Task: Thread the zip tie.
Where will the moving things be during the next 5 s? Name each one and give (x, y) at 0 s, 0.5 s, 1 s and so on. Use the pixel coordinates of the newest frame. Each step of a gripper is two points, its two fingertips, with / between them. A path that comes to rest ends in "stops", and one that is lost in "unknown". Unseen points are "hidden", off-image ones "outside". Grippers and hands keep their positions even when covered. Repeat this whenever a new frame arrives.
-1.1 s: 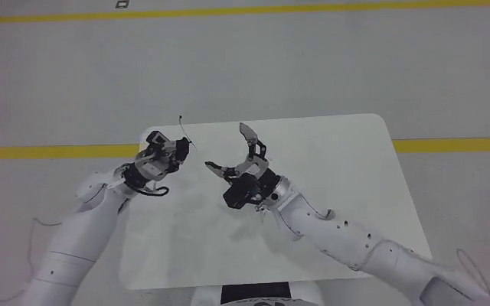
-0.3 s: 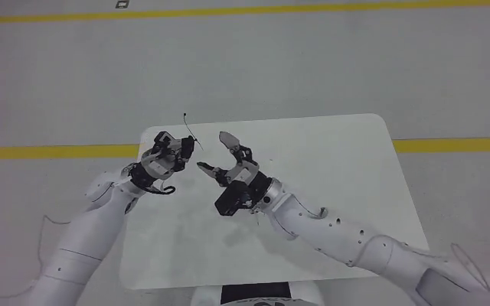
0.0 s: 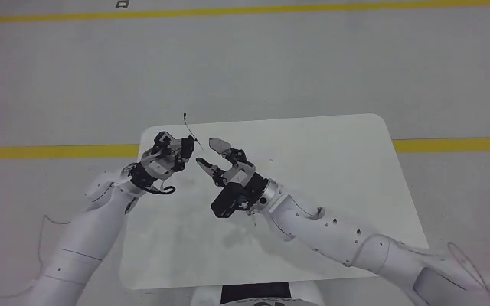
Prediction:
black zip tie: (191, 132) (191, 132) (191, 132) (190, 133) (190, 134) (193, 136) (196, 139) (200, 140) (205, 140) (208, 139) (210, 139)
robot's right gripper: (196, 162)/(212, 139) (195, 157)/(207, 141) (196, 153)/(205, 141) (197, 148)/(203, 140) (201, 143)/(202, 142) (203, 143)/(203, 142) (206, 143)/(207, 142) (211, 141)/(211, 140) (215, 139)/(215, 139) (219, 139)/(219, 138) (221, 138)/(222, 138)

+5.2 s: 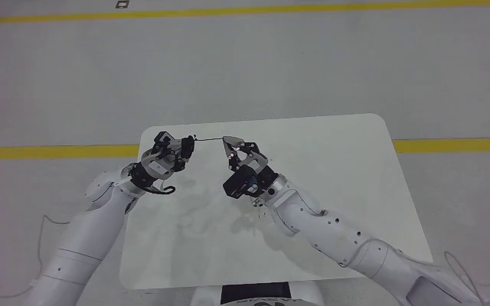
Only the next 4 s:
black zip tie: (211, 139) (212, 139) (212, 141) (212, 142) (212, 144) (211, 143) (208, 150) (209, 164) (214, 173)
black zip tie: (181, 153) (181, 153) (181, 153) (181, 153) (181, 153) (179, 152) (174, 155) (173, 166) (176, 171)
robot's left gripper: (194, 143)/(194, 142) (194, 143)/(194, 142) (194, 143)/(194, 142) (194, 143)/(194, 142) (194, 143)/(194, 142) (194, 143)/(194, 142) (186, 148)/(185, 147) (190, 158)/(190, 157) (193, 166)/(193, 166)
robot's right gripper: (223, 138)/(223, 137) (225, 137)/(225, 137) (226, 138)/(226, 137) (229, 137)/(229, 137) (235, 136)/(236, 135) (222, 155)/(257, 123) (239, 150)/(281, 118) (243, 148)/(285, 118) (257, 142)/(298, 113)

